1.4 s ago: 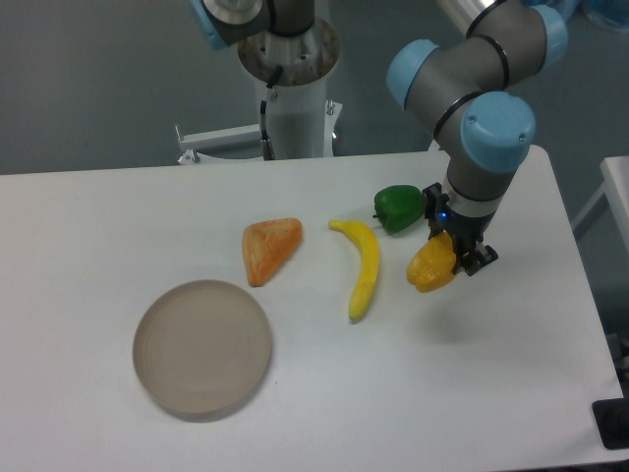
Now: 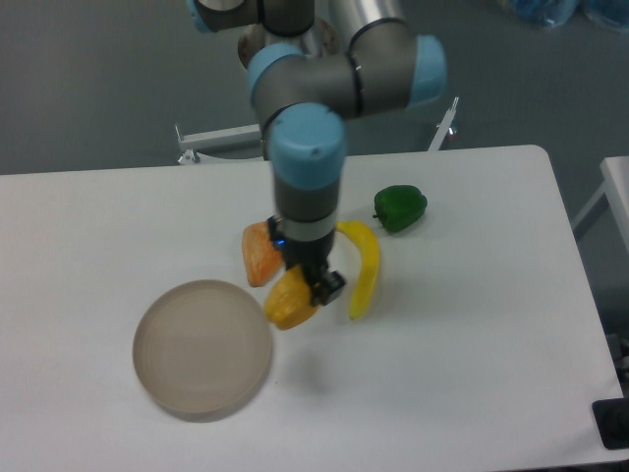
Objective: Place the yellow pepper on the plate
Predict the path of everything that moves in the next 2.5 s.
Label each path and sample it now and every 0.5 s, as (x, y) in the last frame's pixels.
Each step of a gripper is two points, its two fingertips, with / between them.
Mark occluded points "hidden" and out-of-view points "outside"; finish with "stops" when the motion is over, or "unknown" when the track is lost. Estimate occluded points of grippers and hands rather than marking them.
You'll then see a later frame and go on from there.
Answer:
yellow pepper: (292, 299) (223, 323) (210, 326) (200, 328) stops
gripper: (310, 293)/(299, 281) (236, 320)/(227, 307) (218, 337)/(193, 299) (240, 329)/(209, 287) (342, 287)/(305, 246) (430, 265)/(394, 222)

